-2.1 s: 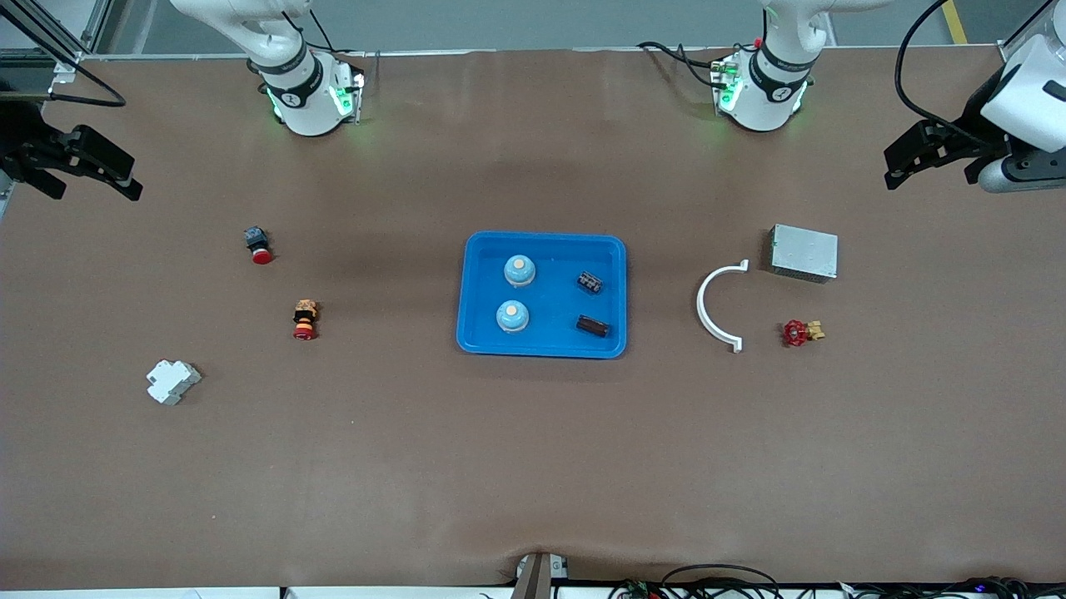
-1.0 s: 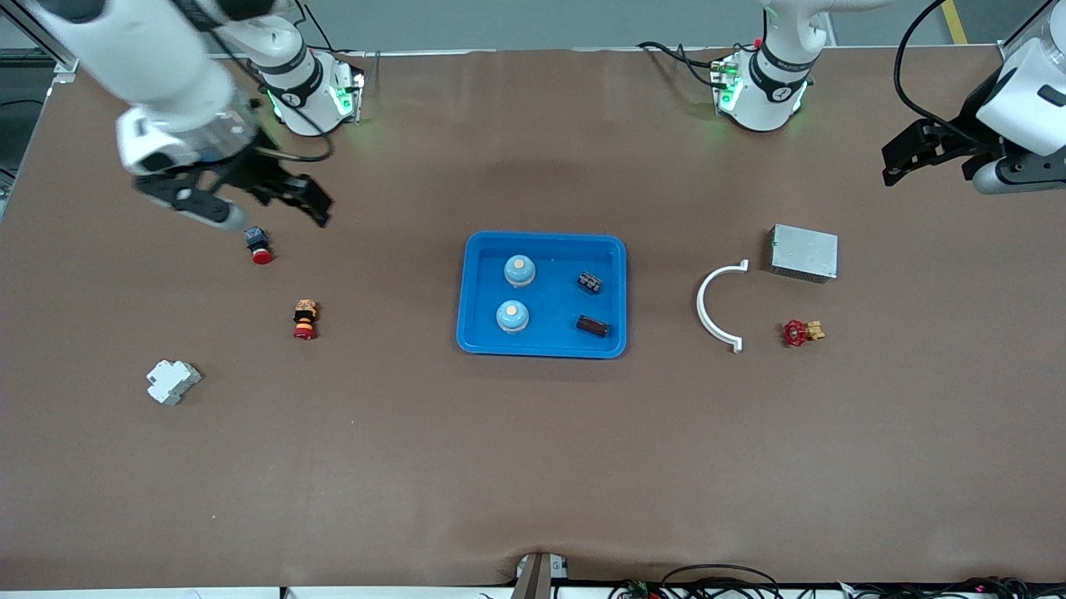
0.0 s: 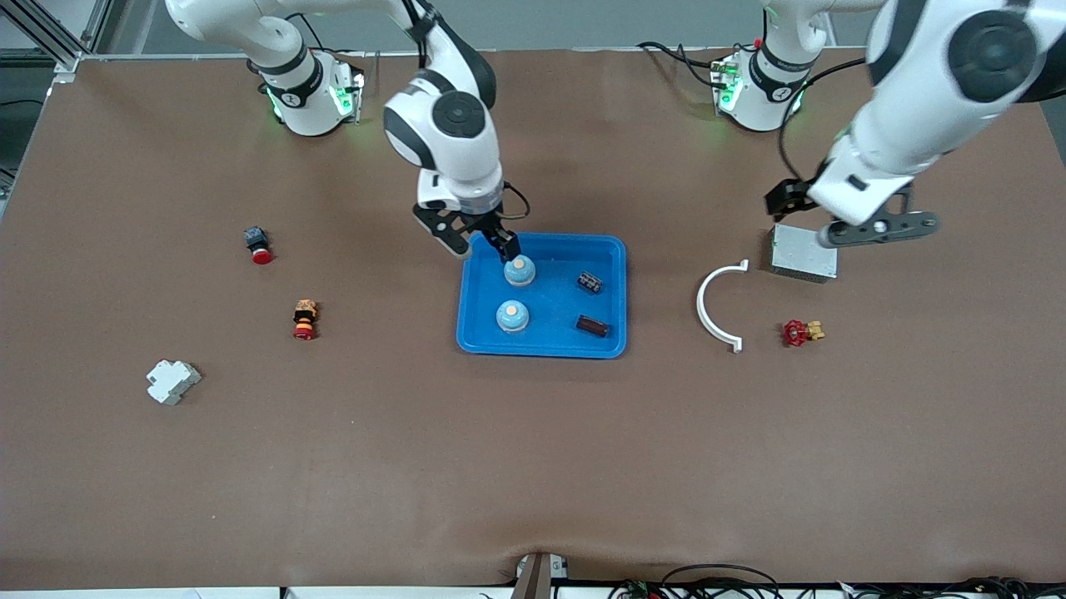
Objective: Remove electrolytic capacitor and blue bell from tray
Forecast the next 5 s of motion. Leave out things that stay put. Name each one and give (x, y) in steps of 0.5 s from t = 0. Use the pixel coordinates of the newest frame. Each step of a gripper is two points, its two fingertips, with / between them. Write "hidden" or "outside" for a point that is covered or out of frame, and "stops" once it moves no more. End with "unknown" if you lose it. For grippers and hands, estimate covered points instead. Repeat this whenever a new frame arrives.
light blue bell: (520, 270) (520, 270) (520, 270) (520, 270) (519, 270) (515, 275) (480, 281) (395, 294) (276, 313) (240, 320) (235, 325)
small black electrolytic capacitor: (590, 281) (590, 281) (590, 281) (590, 281) (588, 285) (585, 288) (587, 294) (608, 304) (672, 321) (726, 325) (769, 324)
robot's left gripper: (780, 216)/(840, 210) (697, 234)/(748, 218) (625, 256)/(666, 236) (598, 275)/(624, 250) (591, 296)/(610, 271) (587, 293)/(598, 279) (586, 297)/(595, 286) (608, 308)/(617, 295) (681, 326)/(689, 312) (743, 328)/(751, 313) (770, 316)/(778, 303)
robot's right gripper: (472, 230)/(503, 258) (495, 251)/(522, 280) (500, 259)/(527, 288) (502, 260)/(528, 289) (508, 265)/(526, 286) (510, 269)/(526, 289) (489, 264)/(509, 283) (384, 287)/(411, 303) (253, 319)/(283, 330) (196, 326)/(224, 332) (218, 327)/(245, 332)

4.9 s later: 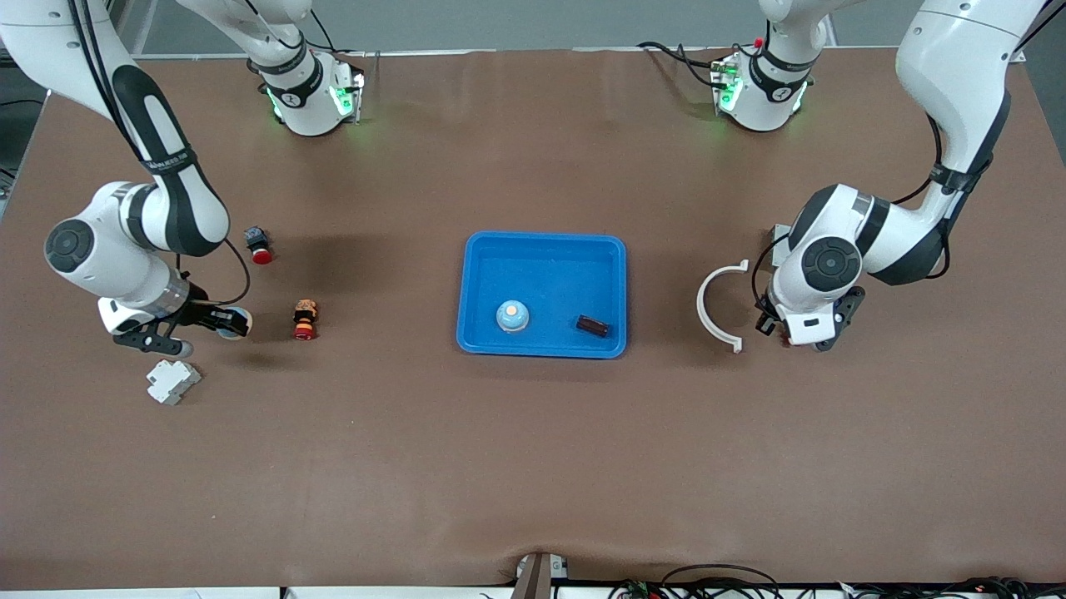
robot's left gripper: (768, 317)/(776, 303) (779, 314)/(787, 301) (769, 316)/(778, 303) (764, 326)/(781, 302) (764, 349)/(785, 311) (731, 356)/(753, 316) (697, 344)/(729, 309) (682, 335)/(715, 301) (630, 330)/(658, 294) (600, 337)/(621, 298) (590, 338)/(607, 302)
robot's right gripper: (216, 326)/(242, 331) (226, 333)/(252, 337) (231, 334)/(256, 339) (220, 332)/(259, 338) (175, 321)/(222, 326) (287, 302)/(327, 325) (401, 266)/(437, 296) (478, 265)/(509, 294) (494, 286)/(524, 315) (492, 292)/(522, 320) (494, 296)/(523, 324)

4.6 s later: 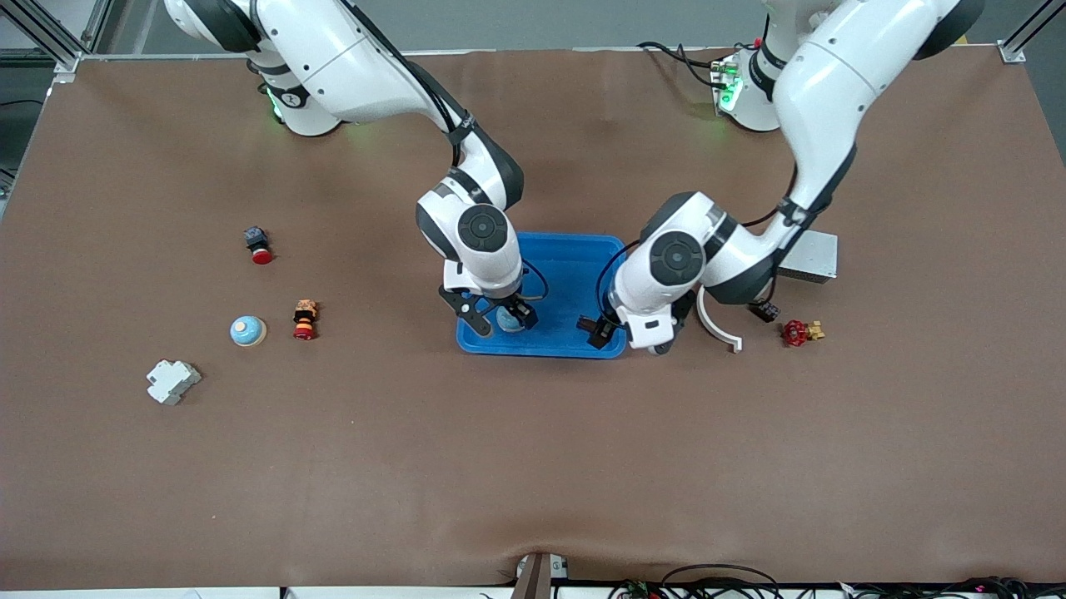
light blue bell: (513, 316) (512, 316) (512, 316) (509, 317) (453, 329) (365, 349) (273, 371) (230, 382) (222, 390) stops
dark brown electrolytic capacitor: (593, 326) (593, 327) (593, 327) (593, 330) (592, 332) (598, 340) (605, 347) (622, 342) (701, 372) (759, 375) (814, 360)
robot's left gripper: (596, 336)/(617, 298) (590, 339)/(606, 303) (584, 329)/(595, 302) (588, 338)/(598, 311) (584, 338)/(593, 314) (587, 340)/(591, 328) (599, 351)/(602, 338) (612, 342)/(615, 327) (695, 375)/(697, 359) (750, 375)/(755, 359) (813, 355)/(823, 343)
robot's right gripper: (493, 293)/(522, 321) (493, 297)/(523, 325) (497, 306)/(518, 326) (501, 306)/(521, 327) (456, 307)/(481, 329) (338, 354)/(367, 373) (254, 373)/(285, 387) (212, 382)/(243, 391) (208, 388)/(237, 397) stops

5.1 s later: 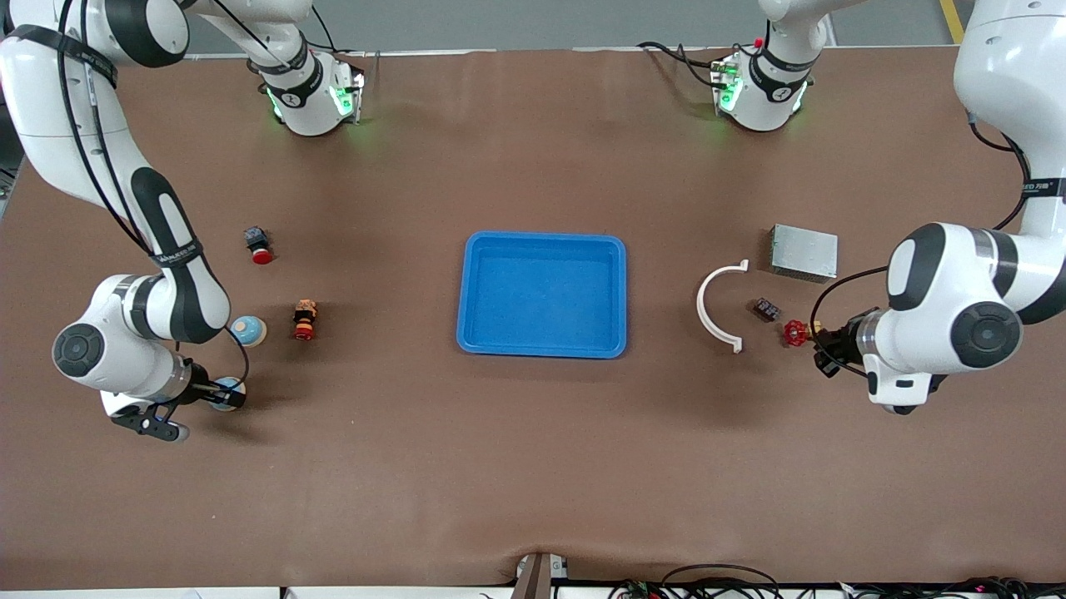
robot's left gripper: (820, 351)/(831, 339) (838, 343)/(850, 333) (836, 354)/(848, 347) (833, 363)/(846, 357) (835, 365)/(850, 358) (825, 376)/(862, 354) (827, 377)/(863, 351) (835, 366)/(876, 339) (848, 343)/(896, 316) (871, 303)/(932, 282) (897, 249)/(969, 230)
robot's right gripper: (210, 392)/(238, 401) (213, 394)/(240, 403) (211, 397)/(242, 407) (209, 397)/(246, 410) (208, 397)/(247, 405) (202, 393)/(242, 402) (166, 377)/(212, 382) (119, 328)/(171, 334) (119, 298)/(175, 302) (122, 285)/(181, 288) (90, 250)/(152, 254)

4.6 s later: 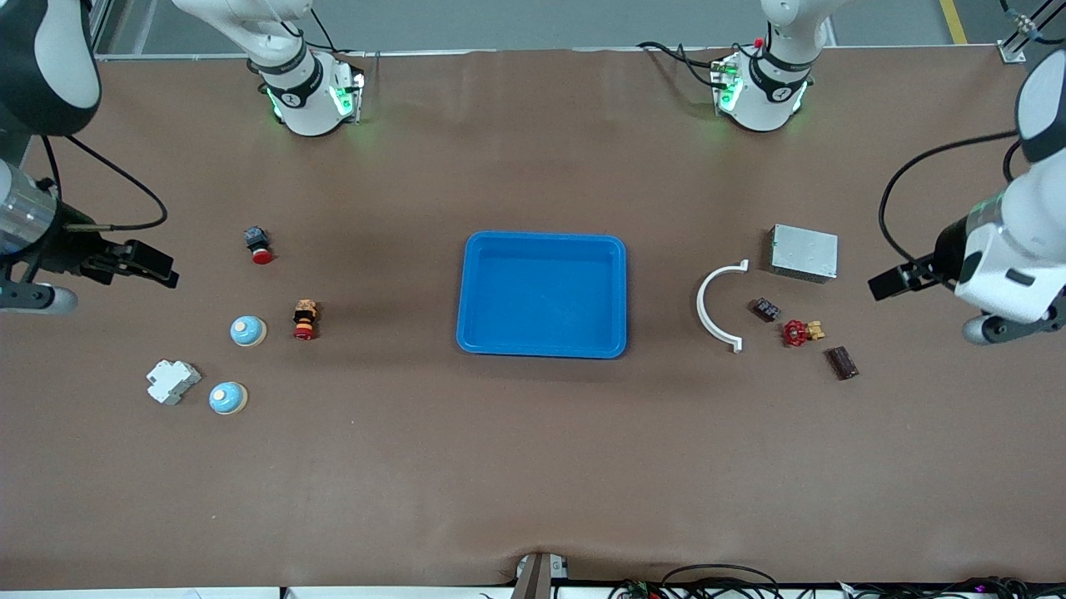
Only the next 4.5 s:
robot's left gripper: (878, 293)/(941, 272) (901, 241)/(977, 223) (929, 224)/(1004, 209) (894, 201)/(967, 191) (905, 178)/(979, 171) (907, 174)/(981, 167) (902, 164)/(977, 158) stops
robot's right gripper: (113, 278)/(173, 281) (83, 242)/(147, 245) (70, 230)/(135, 234) (40, 204)/(110, 209) (33, 187)/(105, 191) (39, 182)/(109, 187) (45, 185)/(115, 189) stops

